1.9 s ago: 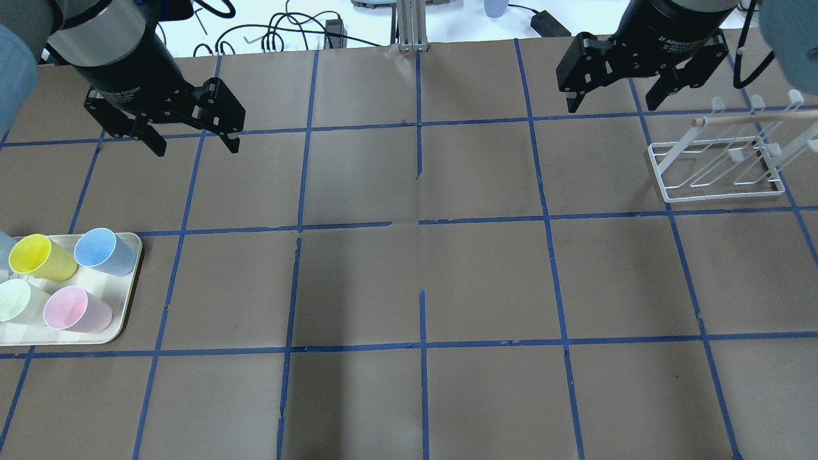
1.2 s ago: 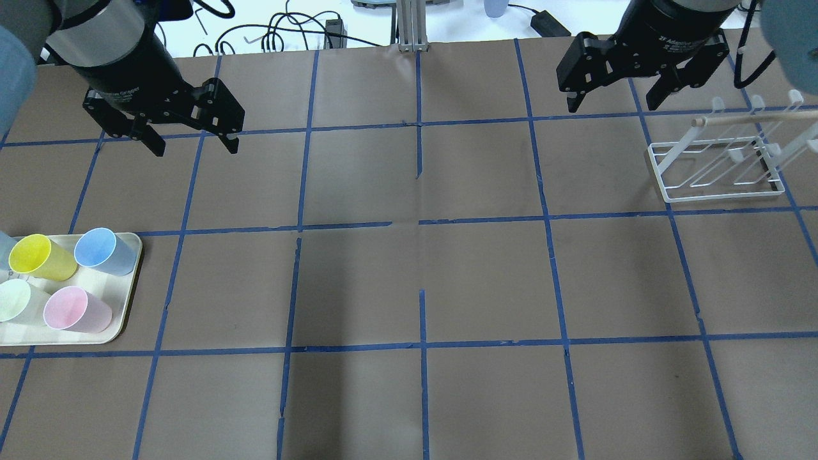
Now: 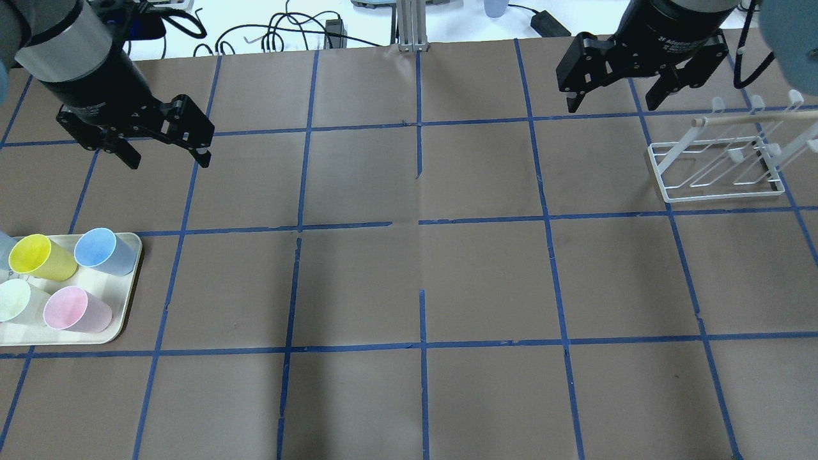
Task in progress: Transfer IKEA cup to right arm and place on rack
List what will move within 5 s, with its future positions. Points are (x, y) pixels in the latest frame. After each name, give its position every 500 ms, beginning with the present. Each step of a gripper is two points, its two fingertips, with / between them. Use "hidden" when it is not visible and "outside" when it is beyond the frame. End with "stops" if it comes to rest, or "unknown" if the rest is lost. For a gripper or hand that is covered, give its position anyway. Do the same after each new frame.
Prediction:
robot's left gripper: (142, 164)/(206, 162) (82, 177)/(134, 181) (56, 179)/(97, 193) (46, 192)/(81, 210) (55, 213)/(88, 230) (66, 217)/(97, 235) (67, 227)/(96, 244) (71, 230)/(97, 247) (82, 236)/(99, 246) (89, 239)/(99, 246) (93, 241)/(96, 243)

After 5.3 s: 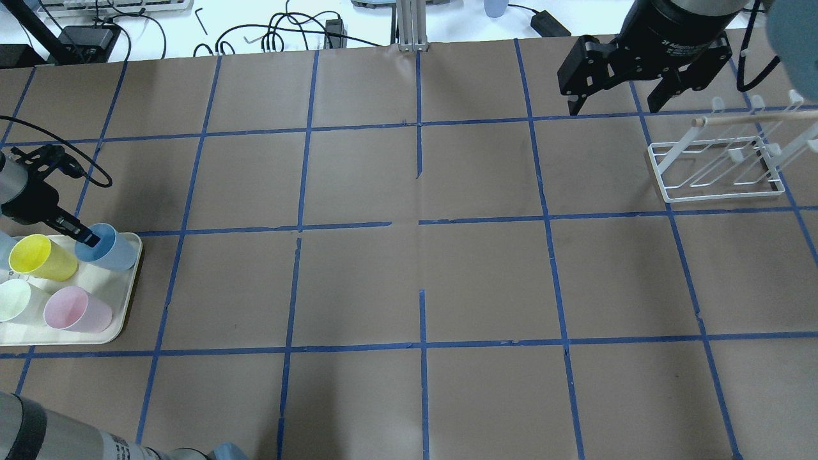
light blue cup: (106, 248) (101, 245) (99, 236) (136, 220) (211, 195) (292, 172) (362, 163) (418, 158) (455, 161) (484, 162) (492, 151)
robot's left gripper: (94, 241)/(95, 242) (89, 239)/(90, 239) (86, 229)/(87, 230) (121, 214)/(122, 214) (201, 190)/(202, 190) (283, 178)/(283, 178) (372, 161)/(371, 160) (418, 166)/(418, 165) (456, 174)/(455, 173) (481, 172)/(481, 171) (491, 149)/(491, 148)
robot's right gripper: (575, 108)/(648, 106) (575, 109)/(648, 107) (575, 109)/(649, 107) (575, 109)/(648, 107) (574, 108)/(647, 107) (575, 107)/(648, 105) (584, 100)/(657, 102) (606, 94)/(675, 112) (616, 108)/(678, 147) (621, 127)/(678, 181) (601, 119)/(649, 183)

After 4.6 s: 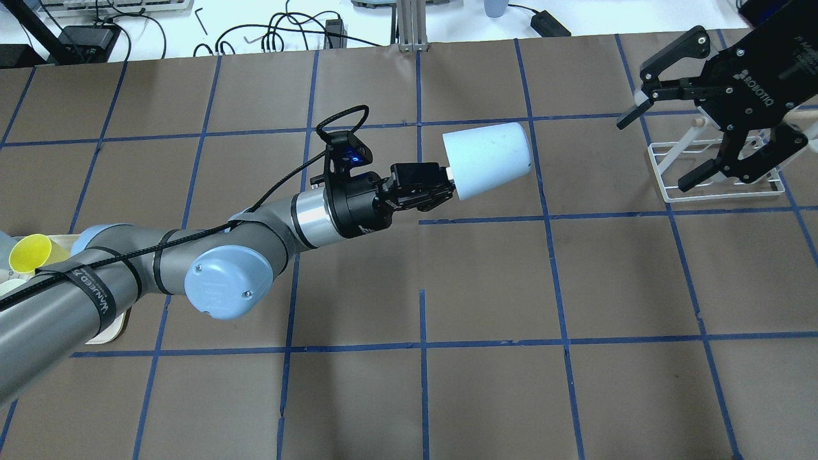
light blue cup: (486, 160) (493, 149) (500, 139) (504, 134) (506, 134) (506, 134) (506, 134) (505, 131) (507, 125) (514, 117) (523, 110)
robot's left gripper: (483, 169)/(483, 169) (493, 148)/(492, 147) (498, 148)/(498, 147) (499, 149)/(499, 148) (500, 149)/(500, 148) (501, 150)/(500, 148) (501, 150)/(500, 148) (501, 149)/(500, 148) (502, 150)/(501, 147) (500, 158)/(495, 138) (491, 167)/(485, 141)
robot's right gripper: (619, 128)/(676, 184) (598, 115)/(643, 180) (573, 77)/(600, 141) (548, 79)/(576, 144) (533, 88)/(565, 154) (512, 95)/(545, 161) (504, 90)/(537, 156) (502, 95)/(530, 152) (503, 98)/(526, 146) (506, 96)/(528, 143) (527, 78)/(550, 127)

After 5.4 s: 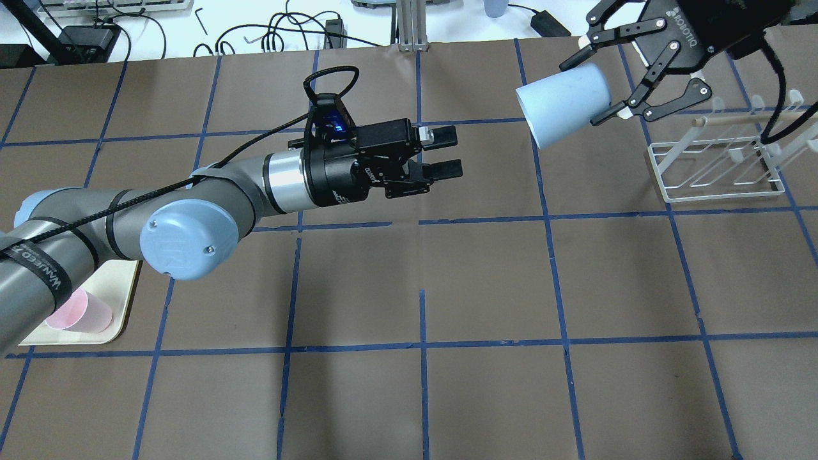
light blue cup: (562, 105) (624, 125) (694, 122) (753, 121) (760, 135) (747, 146) (739, 150) (732, 156) (726, 170) stops
robot's left gripper: (463, 166)/(458, 136) (403, 187)/(408, 162) (336, 204)/(361, 192) (261, 189)/(303, 187) (212, 146)/(265, 153) (194, 122)/(257, 129) (188, 111)/(254, 115) (175, 120)/(243, 124) (161, 114)/(229, 116) stops
robot's right gripper: (563, 74)/(590, 121) (615, 101)/(656, 134) (682, 103)/(731, 117) (750, 105)/(799, 107) (753, 125)/(798, 121) (740, 133)/(782, 129) (734, 137)/(775, 132) (725, 144)/(766, 140) (722, 143)/(772, 138) (736, 134)/(796, 128) (767, 119)/outside

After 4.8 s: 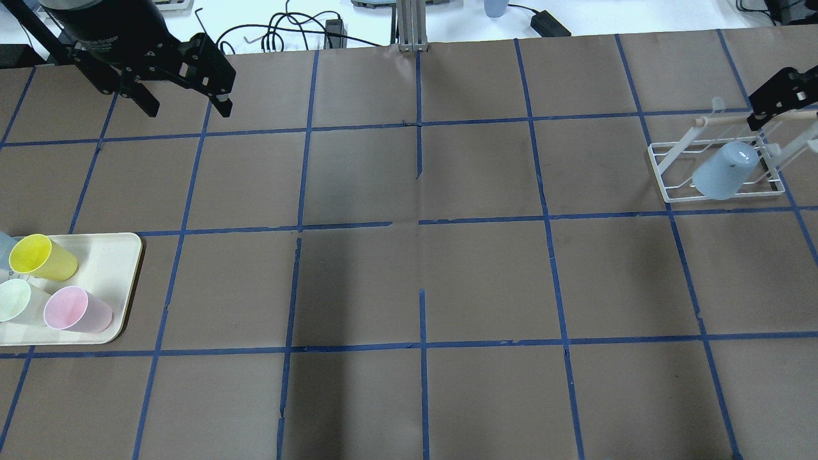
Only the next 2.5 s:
robot's left gripper: (159, 112)/(226, 112) (158, 112)/(224, 112) (152, 113)/(220, 115) (149, 113)/(217, 116) (148, 115)/(215, 121) (160, 129)/(226, 133)
robot's right gripper: (757, 123)/outside (769, 109)/outside (671, 101)/(745, 93) (578, 118)/(651, 110) (563, 121)/(635, 114) (563, 107)/(636, 104)

